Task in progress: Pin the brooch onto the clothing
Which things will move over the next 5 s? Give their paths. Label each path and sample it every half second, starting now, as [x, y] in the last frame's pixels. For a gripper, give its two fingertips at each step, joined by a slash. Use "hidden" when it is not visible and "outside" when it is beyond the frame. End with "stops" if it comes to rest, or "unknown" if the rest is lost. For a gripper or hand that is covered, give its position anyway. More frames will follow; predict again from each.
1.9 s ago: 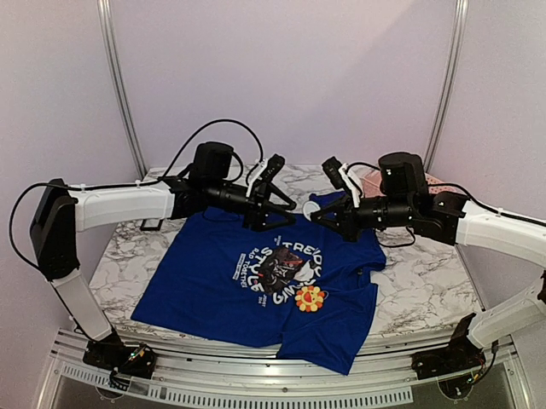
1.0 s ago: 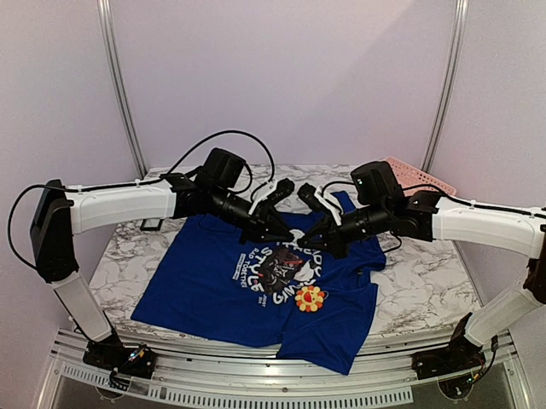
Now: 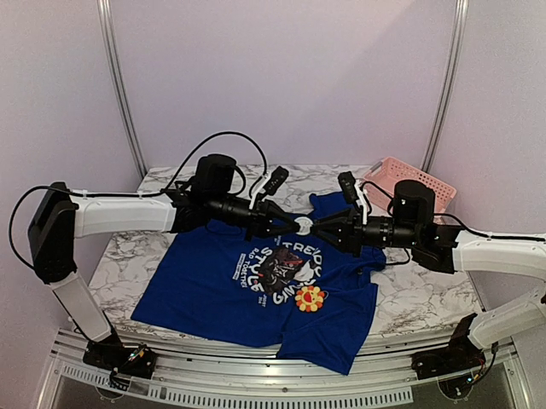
small round brooch: [303, 226] [302, 223] [303, 220] [304, 219] [304, 220] [314, 226] [331, 237] [336, 235] [330, 221] [328, 229] [325, 245]
robot's left gripper: [298, 227]/[298, 228] [298, 225]/[298, 225] [299, 221]/[299, 221] [300, 220]/[300, 221] [301, 221]/[301, 222] [290, 224]/[294, 241] [247, 243]/[247, 265] [232, 232]/[234, 255] [259, 226]/[260, 248] [292, 270]/[291, 283] [294, 277]/[294, 278]
robot's right gripper: [311, 230]/[314, 224] [311, 224]/[313, 221] [307, 229]/[308, 227] [308, 225]/[309, 222] [308, 220]/[308, 220] [317, 225]/[317, 225] [340, 249]/[341, 249] [334, 229]/[335, 229] [330, 219]/[331, 219] [331, 238]/[332, 238] [329, 247]/[330, 246]

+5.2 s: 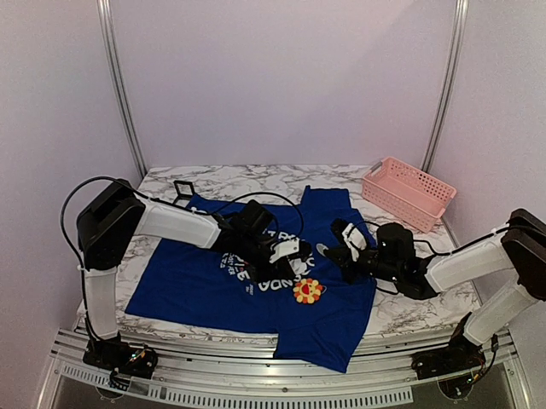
small round brooch: [322, 250] [317, 257] [310, 266] [307, 269] stops
robot's left gripper: [293, 278]/[293, 278] [295, 272]/[295, 272] [297, 272]/[297, 272] [297, 271]/[297, 271] [298, 271]/[298, 271] [299, 275]/[299, 276] [291, 261]/[286, 277] [292, 263]/[285, 277] [301, 260]/[296, 278] [297, 277]/[297, 277] [298, 277]/[298, 277]
robot's right gripper: [325, 252]/[325, 251] [323, 257]/[323, 257] [319, 267]/[319, 266] [312, 271]/[313, 271] [308, 272]/[309, 272] [308, 275]/[308, 275] [308, 281]/[308, 281] [308, 279]/[308, 279] [308, 278]/[309, 277] stops

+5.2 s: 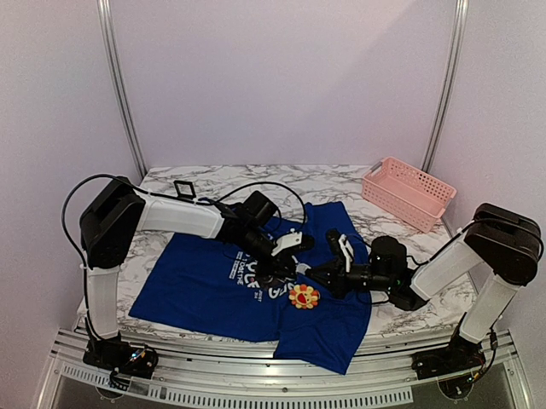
small round brooch: [304, 269] [300, 271] [296, 273] [305, 269] [316, 268] [318, 269] [316, 271] [313, 274] [311, 274] stops
robot's left gripper: [298, 277]/[298, 277] [295, 276]/[295, 276] [300, 269]/[300, 270] [292, 274]/[292, 275] [282, 275]/[280, 280] [294, 260]/[289, 273] [298, 274]/[293, 283] [300, 276]/[300, 276] stops
robot's right gripper: [305, 274]/[305, 273] [301, 272]/[301, 272] [293, 276]/[293, 275] [311, 262]/[311, 261] [321, 268]/[321, 268] [320, 272]/[320, 272] [318, 274]/[318, 274] [315, 277]/[315, 276] [313, 279]/[313, 278] [310, 281]/[311, 280] [308, 280]/[309, 280]

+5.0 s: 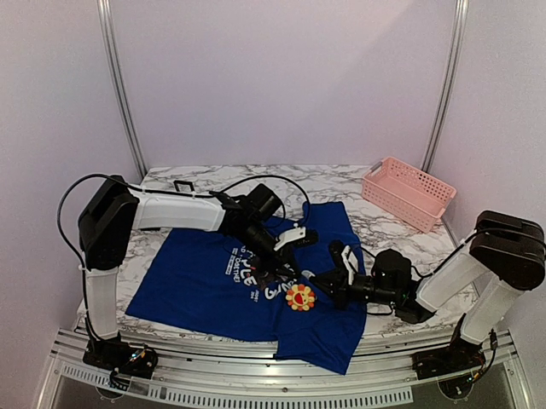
small round brooch: [309, 275] [309, 272] [311, 266] [311, 260] [309, 262] [308, 262] [307, 260] [306, 259] [307, 256] [309, 252] [310, 249]
orange and yellow flower brooch: [300, 297] [300, 297] [302, 294] [304, 290] [303, 292] [302, 293] [302, 291] [302, 290] [303, 287] [304, 283] [305, 279]
robot's left gripper: [300, 277]/[300, 277] [302, 276]/[302, 276] [305, 274]/[305, 275] [308, 270]/[308, 271] [301, 257]/[296, 274] [290, 256]/[284, 268] [299, 254]/[296, 263] [300, 259]/[298, 266] [302, 262]/[302, 262] [304, 255]/[304, 255] [305, 255]/[305, 255]
robot's right gripper: [308, 280]/[309, 280] [310, 276]/[310, 276] [311, 272]/[311, 272] [311, 264]/[311, 264] [308, 267]/[308, 267] [315, 266]/[315, 265] [311, 262]/[311, 262] [309, 261]/[310, 261] [310, 261]/[311, 257] [309, 261]/[313, 252] [306, 257]/[310, 250]

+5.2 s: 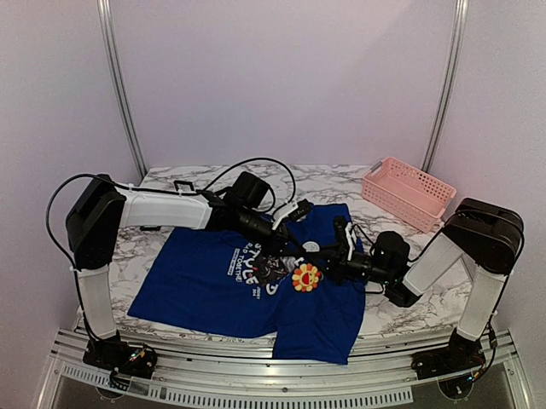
robot's right gripper: [306, 255]/[308, 251] [308, 253]/[309, 252] [311, 252]/[313, 251] [312, 250]/[314, 249] [311, 249]/[314, 248] [311, 248]/[313, 248] [314, 252]/[317, 251] [312, 248]/[316, 247] [313, 247]/[316, 246] [314, 244]/[317, 244] [318, 247]/[321, 247]

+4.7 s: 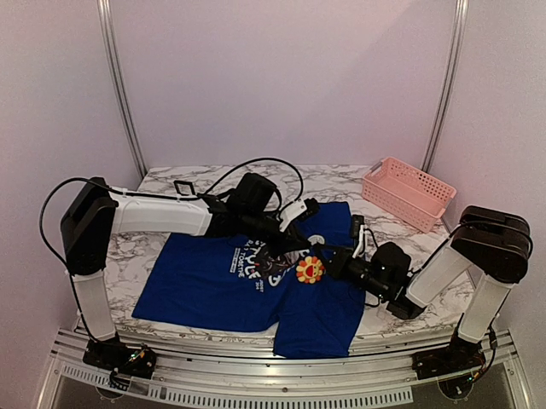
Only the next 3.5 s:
small round brooch: [316, 241] [309, 252] [306, 257] [307, 260] [327, 264] stops
blue printed T-shirt: [262, 272] [262, 275] [262, 276] [264, 276] [276, 265] stops
orange and yellow flower brooch: [310, 269] [307, 279] [306, 284] [311, 283] [325, 279] stops
robot's left gripper: [309, 246]/[309, 247] [302, 256]/[302, 257] [299, 259]/[297, 267] [282, 246]/[265, 276] [227, 263]/[216, 289] [233, 221]/[239, 248] [203, 226]/[212, 237] [190, 223]/[201, 233]
robot's right gripper: [317, 244]/[319, 244] [323, 259]/[329, 258] [338, 225]/[346, 228] [338, 224]/[345, 226] [338, 199]/[345, 200] [327, 180]/[335, 180] [358, 268]/[358, 268] [368, 278]/[368, 279]

